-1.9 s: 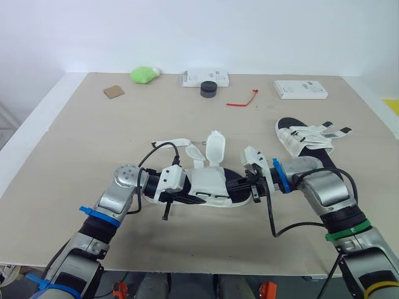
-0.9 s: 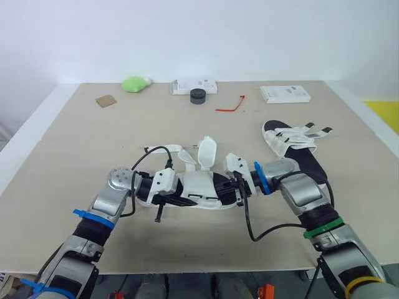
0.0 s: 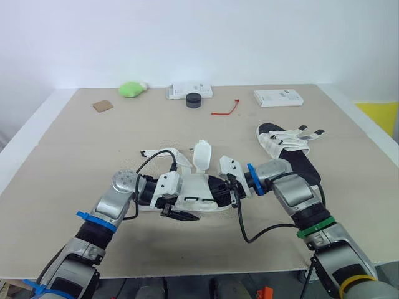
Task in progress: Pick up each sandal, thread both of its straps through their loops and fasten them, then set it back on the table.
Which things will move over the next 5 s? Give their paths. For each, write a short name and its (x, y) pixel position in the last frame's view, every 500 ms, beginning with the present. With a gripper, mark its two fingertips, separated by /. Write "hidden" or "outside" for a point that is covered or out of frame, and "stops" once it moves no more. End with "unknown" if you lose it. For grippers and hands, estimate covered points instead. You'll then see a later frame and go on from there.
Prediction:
white sandal with black footbed: (183, 190) (180, 191) (177, 192) (174, 192) (173, 193) (173, 193) (172, 194) stops
left gripper: (200, 219)/(195, 214) (174, 201)/(172, 185) (170, 187)/(168, 181) (166, 173)/(163, 177) (172, 163)/(168, 168) (178, 152)/(172, 159) (185, 142)/(176, 151) (177, 144)/(173, 149) (176, 154)/(175, 156) (185, 176)/(184, 175) (193, 198)/(192, 195)
right gripper: (203, 191)/(203, 195) (201, 192)/(201, 196) (198, 193)/(198, 197) (195, 194)/(195, 198) (195, 195)/(195, 198) (194, 195)/(194, 199) stops

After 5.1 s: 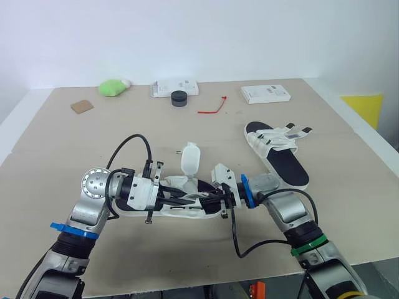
white sandal with black footbed: (170, 196) (168, 198) (167, 199) (168, 199) (169, 199) (168, 199) (165, 201) stops
left gripper: (195, 202)/(194, 199) (188, 216)/(195, 177) (175, 244)/(173, 222) (185, 237)/(183, 225) (196, 230)/(193, 227) (196, 215)/(194, 216) (181, 186)/(179, 187) (180, 170)/(178, 171) (175, 183)/(173, 184) (176, 192)/(174, 193) (177, 196)/(176, 197)
right gripper: (192, 197)/(192, 201) (190, 199)/(190, 202) (188, 201)/(188, 204) (188, 201)/(188, 205) (189, 201)/(189, 205) (189, 202)/(189, 205) (186, 202)/(186, 206) stops

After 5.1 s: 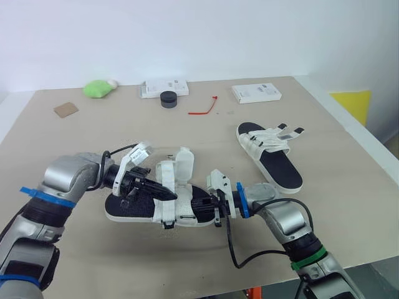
left gripper: (178, 197)/(176, 198) (178, 209)/(176, 209) (175, 236)/(173, 234) (154, 233)/(157, 208) (158, 255)/(162, 228) (160, 253)/(161, 227) (165, 243)/(163, 226) (172, 238)/(171, 236) (165, 247)/(164, 245) (172, 220)/(171, 220) (180, 193)/(177, 194)

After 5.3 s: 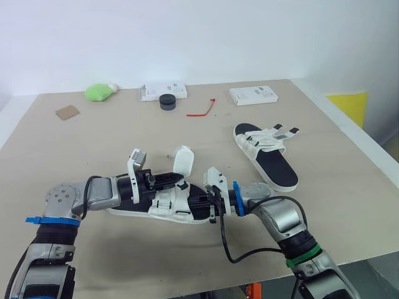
white sandal with black footbed: (161, 199) (160, 201) (159, 201) (158, 201) (158, 202) (157, 202) (157, 201) (156, 204) (156, 206) stops
left gripper: (184, 176)/(181, 179) (171, 156)/(169, 172) (177, 146)/(170, 162) (181, 141)/(176, 152) (186, 137)/(182, 142) (186, 136)/(185, 138) (193, 143)/(191, 145) (191, 203)/(191, 199) (170, 242)/(183, 204) (162, 256)/(163, 222) (173, 253)/(166, 233)

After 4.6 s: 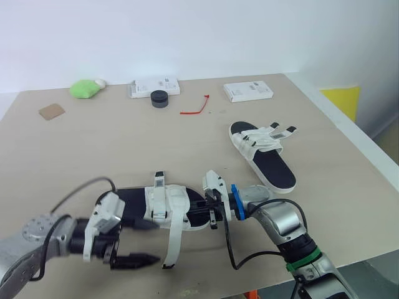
white sandal with black footbed: (155, 207) (155, 207) (155, 207) (155, 206) (155, 205) (155, 205) (154, 207) (150, 211) (149, 213) (150, 212) (151, 210)
left gripper: (161, 259)/(160, 226) (176, 251)/(167, 235) (176, 254)/(175, 252) (179, 216)/(177, 216) (182, 177)/(180, 179) (186, 190)/(183, 191) (185, 203)/(182, 204) (180, 216)/(178, 216) (180, 221)/(179, 220) (180, 218)/(179, 217) (179, 216)/(178, 215)
right gripper: (180, 207)/(180, 211) (180, 206)/(180, 210) (180, 206)/(180, 210) (180, 206)/(180, 210) (179, 206)/(179, 209) (179, 206)/(179, 210) (178, 209)/(178, 213) (175, 213)/(175, 217) stops

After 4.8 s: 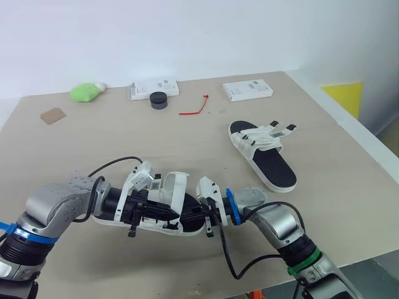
left gripper: (180, 216)/(178, 215) (179, 219)/(177, 218) (177, 232)/(176, 230) (175, 242)/(170, 227) (183, 226)/(177, 209) (189, 209)/(185, 203) (189, 206)/(187, 206) (187, 219)/(184, 214) (180, 221)/(178, 205) (145, 248)/(148, 219) (153, 261)/(150, 232)

